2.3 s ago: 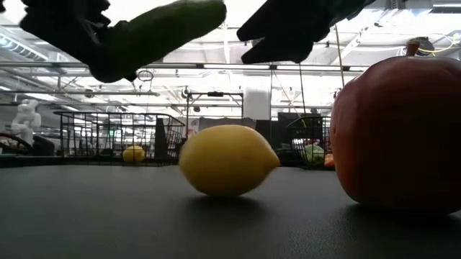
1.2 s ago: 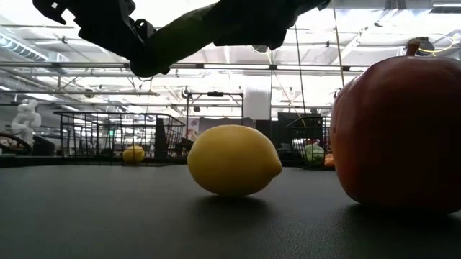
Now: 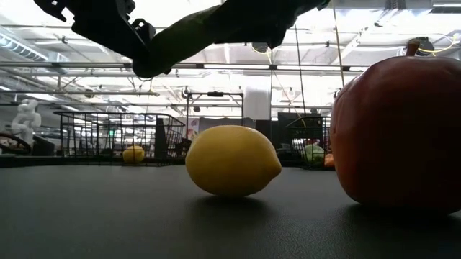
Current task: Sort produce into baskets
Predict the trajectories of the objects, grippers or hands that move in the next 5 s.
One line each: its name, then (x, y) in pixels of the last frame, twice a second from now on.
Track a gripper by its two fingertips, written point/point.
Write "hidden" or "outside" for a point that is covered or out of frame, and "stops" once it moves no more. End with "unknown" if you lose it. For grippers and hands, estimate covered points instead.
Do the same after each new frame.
green cucumber: (190, 35) (218, 49) (303, 65) (335, 86) hidden hidden hidden hidden hidden hidden hidden
left gripper: (148, 65)/(169, 72) (146, 55)/(148, 50) (132, 64)/(136, 60) (129, 72)/(133, 67) (130, 71)/(134, 66) (133, 66)/(138, 61) (142, 69)/(148, 64) (156, 78)/(161, 72) (163, 83)/(168, 77) (166, 86)/(171, 80) (168, 88)/(172, 82)
right gripper: (205, 23)/(215, 41) (232, 40)/(241, 50) (305, 40)/(322, 58) (333, 72)/(346, 77) (350, 93)/(367, 97) (348, 96)/(373, 100) (365, 95)/(393, 99) (398, 94)/(424, 98) (415, 114)/(439, 117) (421, 148)/(444, 151) (426, 169)/(444, 171)

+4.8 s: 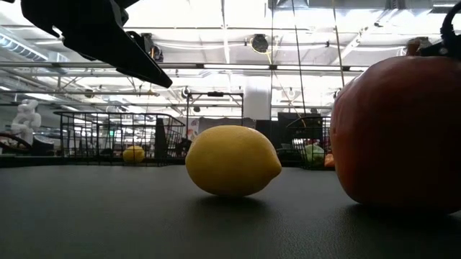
small beige vegetable: hidden hidden hidden (293, 50) (312, 92) (318, 118) (319, 137) (321, 152) stops
left gripper: (168, 88)/(172, 82) (168, 88)/(172, 82) (168, 88)/(172, 82) (167, 89)/(171, 84) (163, 88)/(168, 82) (131, 83)/(141, 68) (92, 77)/(108, 51) (61, 72)/(81, 37) outside outside outside
right gripper: (425, 169)/(447, 171) (428, 169)/(442, 171) (407, 106)/(422, 109) (318, 65)/(328, 65) (310, 97)/(316, 96) (311, 86)/(320, 87) (308, 60)/(320, 64) (300, 36)/(314, 43) (275, 27)/(286, 34) (270, 42)/(281, 45) (271, 42)/(281, 45)

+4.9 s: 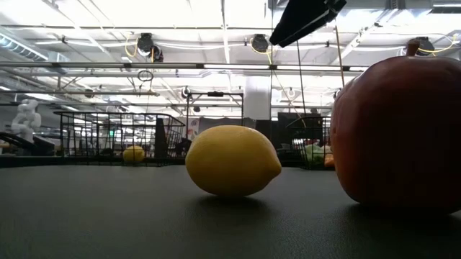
garlic bulb: hidden hidden hidden (107, 32) (136, 26) (154, 27) (155, 35) (156, 35) (151, 33) (149, 39) (149, 44)
left gripper: outside outside outside (96, 27)/(78, 40) (127, 21)/(104, 39) (148, 22)/(124, 42) (152, 31)/(130, 48) (152, 31)/(130, 48) (145, 26)/(124, 52) (142, 32)/(121, 58) (142, 37)/(122, 61)
right gripper: (271, 42)/(281, 45) (271, 42)/(281, 45) (242, 29)/(249, 34) (197, 29)/(207, 45) (180, 44)/(187, 54) (171, 52)/(176, 58) (173, 48)/(178, 55) (174, 48)/(179, 54) (173, 44)/(178, 50) stops

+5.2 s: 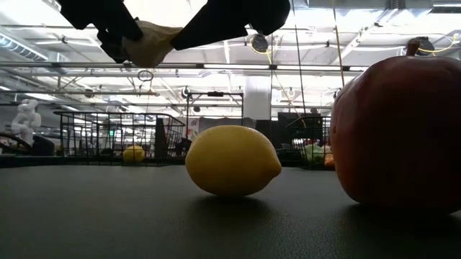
garlic bulb: (149, 44) (151, 47) (167, 55) (241, 70) (315, 84) hidden hidden hidden hidden hidden hidden
left gripper: (142, 37)/(122, 61) (145, 26)/(120, 57) (143, 24)/(145, 48) (133, 33)/(136, 45) (123, 42)/(126, 42) (120, 44)/(124, 38) (135, 41)/(140, 34) (171, 38)/(175, 30) (194, 48)/(207, 72) (203, 80)/(218, 113) (206, 137)/(211, 135)
right gripper: (171, 43)/(177, 50) (174, 46)/(180, 53) (187, 54)/(193, 60) (254, 65)/(261, 68) (321, 77)/(328, 76) (347, 78)/(357, 72) (344, 62)/(353, 57) (336, 32)/(342, 34) (333, 23)/(337, 28) stops

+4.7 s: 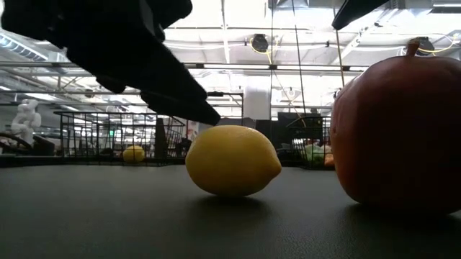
yellow lemon: (232, 161) (234, 161) (236, 157) (218, 115) (176, 63) (152, 71) (159, 142) (147, 146) (134, 151) (127, 154) (127, 154)
left gripper: (205, 96)/(218, 121) (207, 164)/(207, 144) (217, 153)/(222, 137) (201, 117)/(206, 103) (168, 64)/(173, 57) (150, 71)/(154, 64) (160, 94)/(159, 67) (156, 63)/(158, 57) (152, 31)/(156, 48) (149, 13)/(156, 43) (148, 16)/(156, 45)
right gripper: (332, 25)/(337, 30) (332, 25)/(337, 30) (332, 25)/(337, 30) (332, 25)/(337, 30) (332, 25)/(337, 30) (331, 25)/(336, 30) (329, 22)/(333, 27) (350, 19)/(355, 24) (370, 16)/(377, 22) (385, 27)/(396, 33) (390, 59)/(412, 65)

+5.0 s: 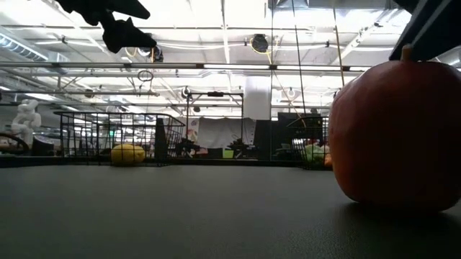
red apple: (402, 135) (383, 136) (375, 137) (373, 137) (371, 137) (372, 137) (371, 137) (347, 94) (318, 40) (283, 0) (268, 0)
left gripper: (148, 16)/(156, 45) (148, 16)/(156, 45) (148, 16)/(156, 45) (148, 17)/(156, 45) (148, 17)/(156, 45) (148, 17)/(156, 45) (147, 19)/(154, 47) (148, 11)/(159, 41) (149, 0)/(164, 33) (205, 0)/(210, 2) (225, 0)/(230, 11)
right gripper: (390, 59)/(412, 65) (370, 65)/(379, 70) (359, 70)/(372, 74) (356, 71)/(372, 76) (347, 65)/(358, 69) (339, 60)/(347, 65) (340, 72)/(350, 75) (325, 42)/(335, 43) (306, 0)/(315, 0) outside outside

